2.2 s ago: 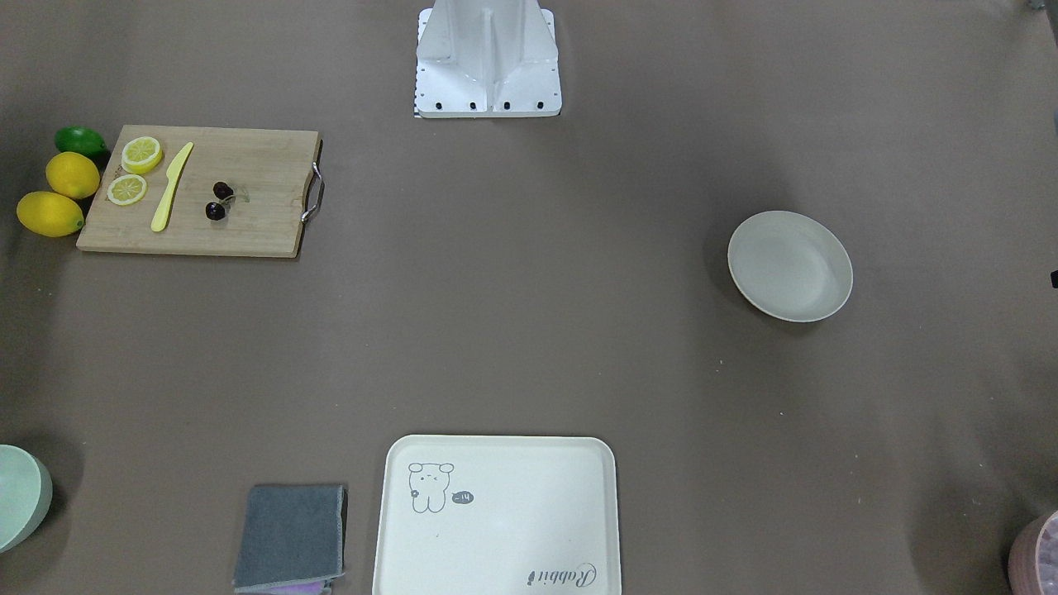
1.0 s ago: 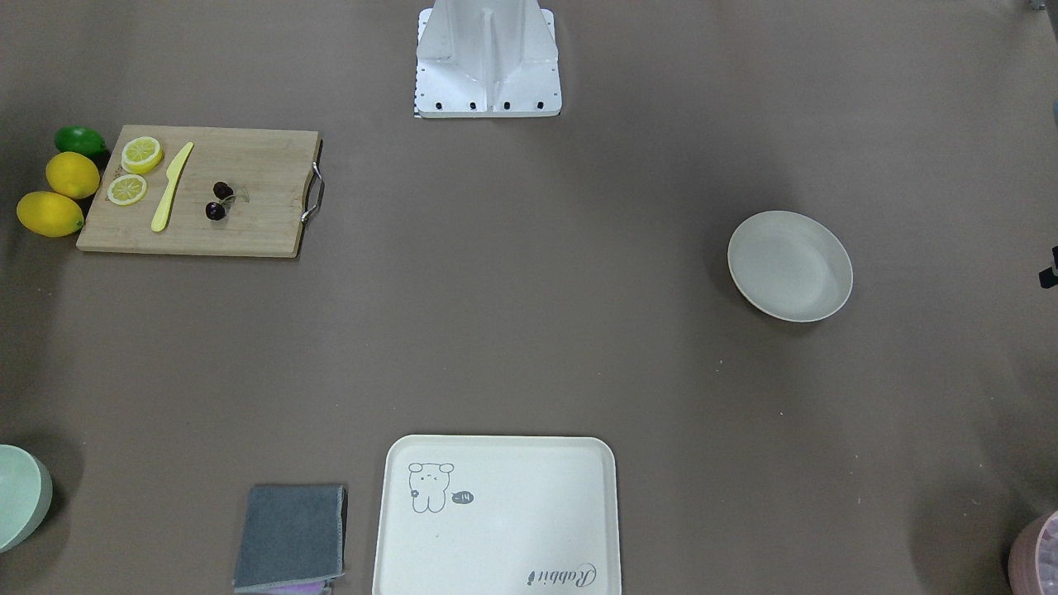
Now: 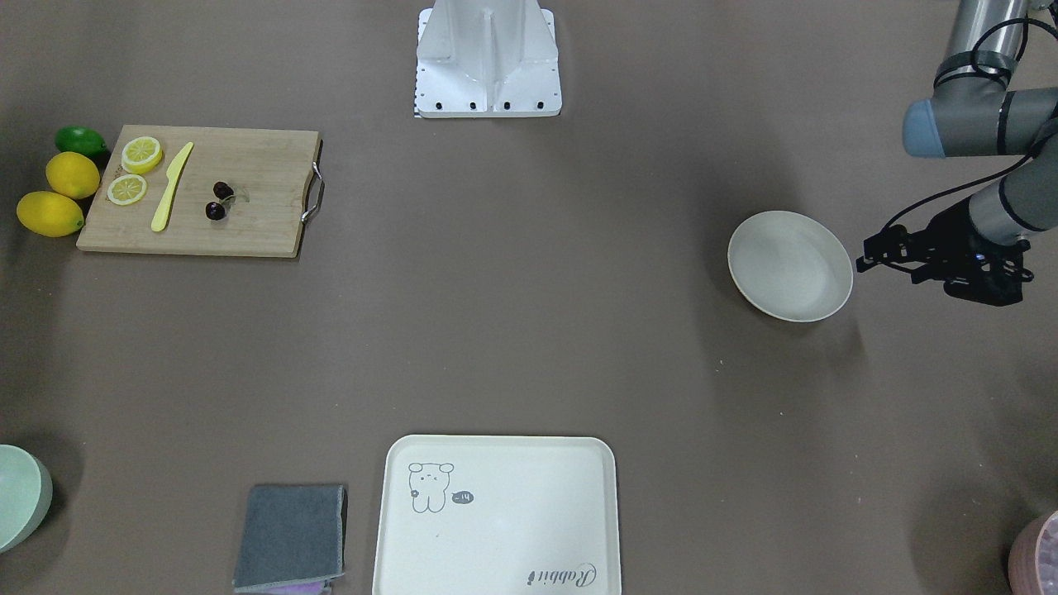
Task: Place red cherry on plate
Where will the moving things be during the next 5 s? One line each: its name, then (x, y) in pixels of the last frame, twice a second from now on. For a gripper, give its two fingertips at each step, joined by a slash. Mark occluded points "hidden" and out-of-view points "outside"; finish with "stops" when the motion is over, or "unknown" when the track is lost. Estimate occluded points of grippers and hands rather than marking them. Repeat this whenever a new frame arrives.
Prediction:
cream round plate: (790, 266) (789, 266) (784, 267) (764, 276) (725, 296) (681, 312) (594, 294) (507, 275) (487, 272) stops
robot's left gripper: (909, 278)/(858, 267) (870, 277)/(825, 270) (842, 273)/(827, 272) (831, 266)/(828, 266) (830, 294)/(828, 294) (730, 292)/(728, 292) (612, 267)/(610, 267) (555, 252)/(552, 252) (550, 245)/(527, 250) (657, 261)/(606, 271) (776, 280)/(724, 286)

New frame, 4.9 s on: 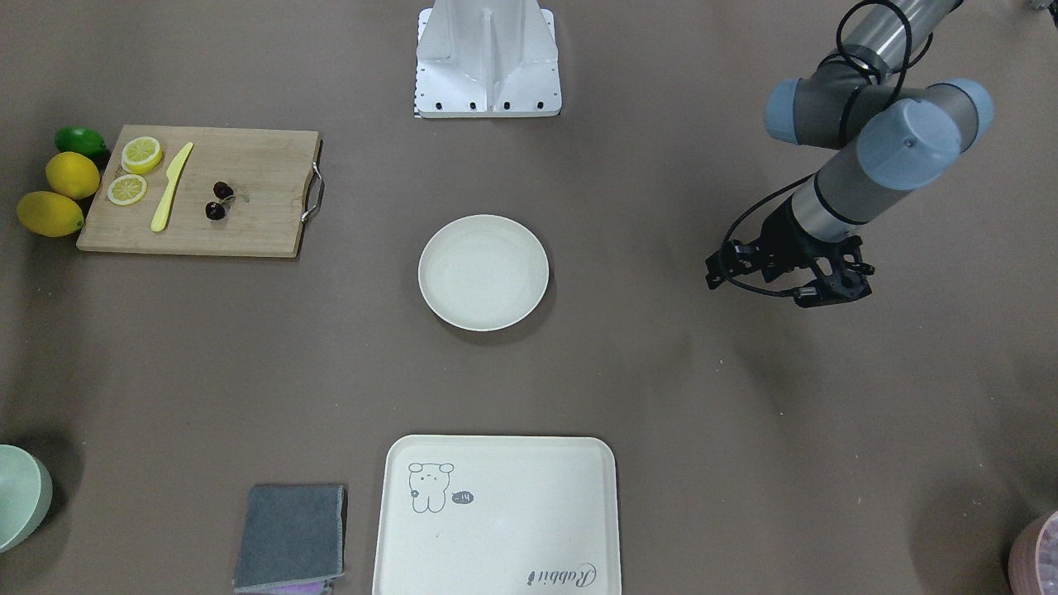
pair of dark red cherries: (220, 202) (220, 202) (220, 202) (220, 202) (220, 202) (220, 202) (220, 202) (220, 202) (226, 202) (256, 205) (285, 207)
robot's left gripper: (762, 279)/(710, 285) (794, 280)/(742, 285) stops
robot's right gripper: outside (99, 245)/(47, 256) (238, 242)/(187, 243) (274, 222)/(224, 220) (270, 209)/(216, 205) (240, 214)/(184, 213) (236, 216)/(184, 215) (229, 218)/(196, 217) (230, 214)/(202, 213) (230, 213)/(216, 213) (263, 220)/(249, 219)

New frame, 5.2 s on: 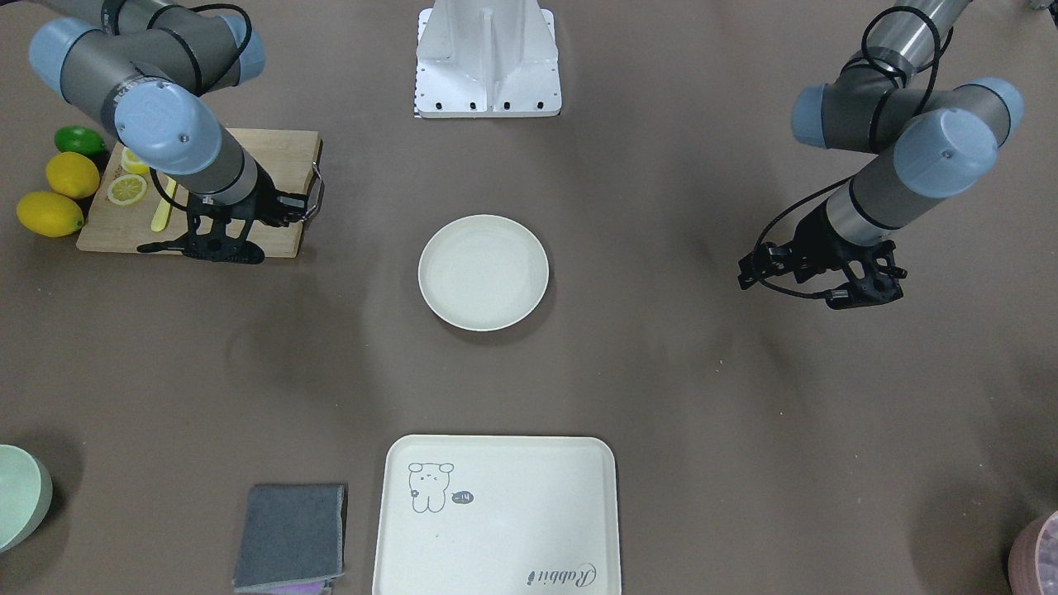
pair of dark red cherries: (296, 208) (380, 235) (463, 257) (461, 272) (458, 283) stops
robot's left gripper: (794, 280)/(742, 285) (796, 280)/(744, 286) (796, 280)/(744, 286) (796, 280)/(744, 286) (796, 280)/(745, 286) (813, 285)/(761, 290) (944, 301)/(887, 297) (1055, 284)/(998, 277) outside/(1024, 266) outside/(1035, 275) outside/(1045, 269)
robot's right gripper: (289, 221)/(274, 220) (364, 243)/(348, 241) (446, 262)/(431, 258) (469, 276)/(442, 268) (425, 289)/(365, 272) (266, 294)/(195, 287) (81, 299)/(1, 303) outside outside outside outside

